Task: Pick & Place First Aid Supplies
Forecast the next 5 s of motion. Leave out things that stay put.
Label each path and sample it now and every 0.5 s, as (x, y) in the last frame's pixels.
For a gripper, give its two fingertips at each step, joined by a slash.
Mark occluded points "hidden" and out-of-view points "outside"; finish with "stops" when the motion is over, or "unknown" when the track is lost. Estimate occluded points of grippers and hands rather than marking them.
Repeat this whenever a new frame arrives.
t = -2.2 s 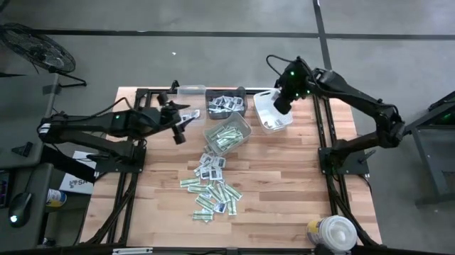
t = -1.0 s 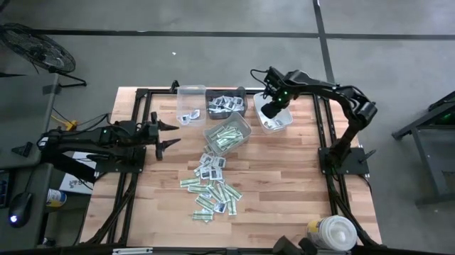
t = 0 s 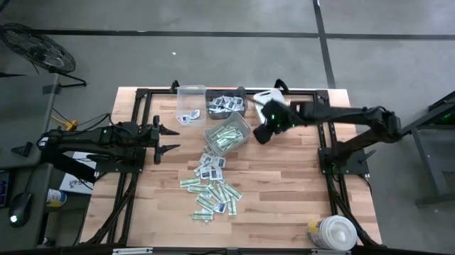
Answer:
robot's right gripper: (257, 133)/(262, 129) (245, 156)/(249, 155) (242, 165)/(246, 165) (226, 166)/(230, 166) (224, 164)/(228, 164) (224, 163)/(228, 163) (222, 165)/(225, 166) stops

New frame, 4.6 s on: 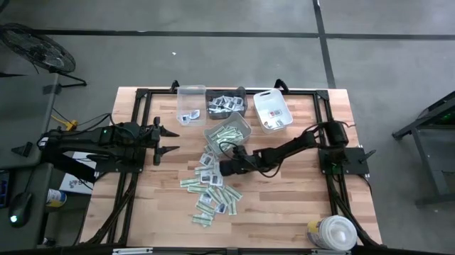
robot's left gripper: (179, 135)/(179, 146) (179, 136)/(179, 146) (179, 136)/(179, 146) (179, 136)/(179, 146) (184, 145)/(183, 155) (189, 147)/(188, 157) stops
robot's right gripper: (224, 168)/(224, 168) (225, 164)/(225, 164) (225, 168)/(225, 168) (226, 170)/(226, 170) (225, 166)/(225, 166) (228, 167)/(228, 167) (230, 169)/(232, 168) (231, 170)/(234, 168) (232, 173)/(236, 172) (230, 174)/(234, 173) (228, 171)/(232, 171)

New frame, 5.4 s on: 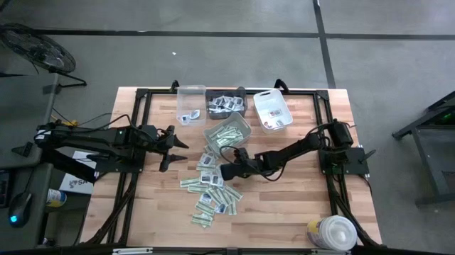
white square wipe packet: (215, 166) (214, 166) (213, 167) (213, 167) (214, 162) (220, 134) (228, 108) (234, 97) (236, 96) (236, 99) (235, 102)
robot's left gripper: (189, 147)/(187, 157) (189, 148)/(187, 158) (189, 148)/(187, 158) (189, 148)/(187, 158) (189, 148)/(187, 158) (189, 147)/(188, 157) (189, 144)/(189, 154) (188, 139)/(189, 149) stops
robot's right gripper: (223, 171)/(227, 170) (223, 169)/(226, 168) (224, 168)/(224, 168) (221, 167)/(221, 167) (219, 161)/(219, 161) (225, 135)/(225, 135) (234, 104)/(234, 104) (238, 99)/(238, 99) stops

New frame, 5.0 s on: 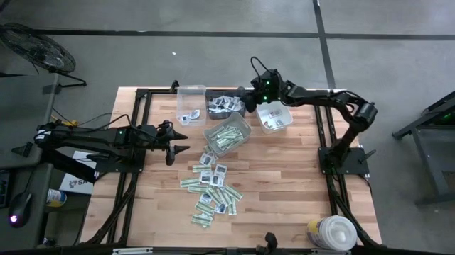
robot's left gripper: (188, 137)/(190, 146) (189, 143)/(189, 153) (195, 155)/(195, 158) (203, 167)/(203, 167) (214, 177)/(214, 177) (219, 172)/(219, 172) (217, 172)/(217, 172) (217, 174)/(217, 174) stops
robot's right gripper: (239, 99)/(241, 98) (234, 123)/(235, 121) (237, 149)/(240, 147) (246, 163)/(249, 161) (243, 168)/(245, 166) (242, 166)/(244, 163) (243, 164)/(244, 161) (242, 163)/(244, 160) (236, 171)/(239, 169) (230, 171)/(235, 169) (225, 169)/(230, 167)

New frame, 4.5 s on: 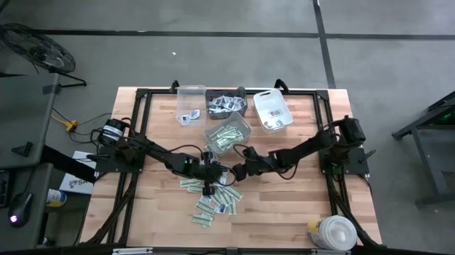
white square wipe packet: (220, 170) (220, 170) (220, 170) (220, 170) (220, 171) (219, 171) (220, 154) (227, 120) (228, 104) (225, 103) (221, 101)
robot's left gripper: (216, 176)/(216, 176) (216, 176)/(216, 176) (216, 176)/(216, 176) (216, 176)/(216, 176) (218, 174)/(217, 179) (206, 152)/(206, 158) (181, 128)/(182, 135) (181, 138)/(182, 144) (184, 145)/(185, 151) stops
robot's right gripper: (230, 171)/(235, 169) (225, 169)/(230, 167) (221, 171)/(226, 168) (224, 170)/(224, 170) (224, 172)/(224, 172) (223, 171)/(223, 171) (222, 155)/(222, 155) (231, 116)/(231, 116) (238, 88)/(238, 88) (228, 89)/(228, 89) (231, 96)/(231, 96)

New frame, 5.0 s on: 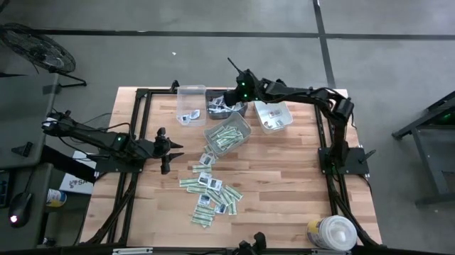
robot's left gripper: (183, 146)/(184, 152) (183, 146)/(184, 152) (183, 148)/(184, 154) (183, 149)/(183, 154) (183, 150)/(183, 156) (183, 149)/(183, 155) (182, 148)/(183, 154) (180, 156)/(178, 162) (179, 162)/(177, 168) stops
robot's right gripper: (231, 96)/(231, 96) (234, 100)/(235, 100) (231, 102)/(235, 100) (237, 114)/(240, 111) (241, 145)/(244, 141) (245, 173)/(246, 168) (242, 191)/(243, 186) (235, 195)/(235, 189) (240, 198)/(238, 191) (242, 203)/(239, 194) (239, 200)/(236, 193)

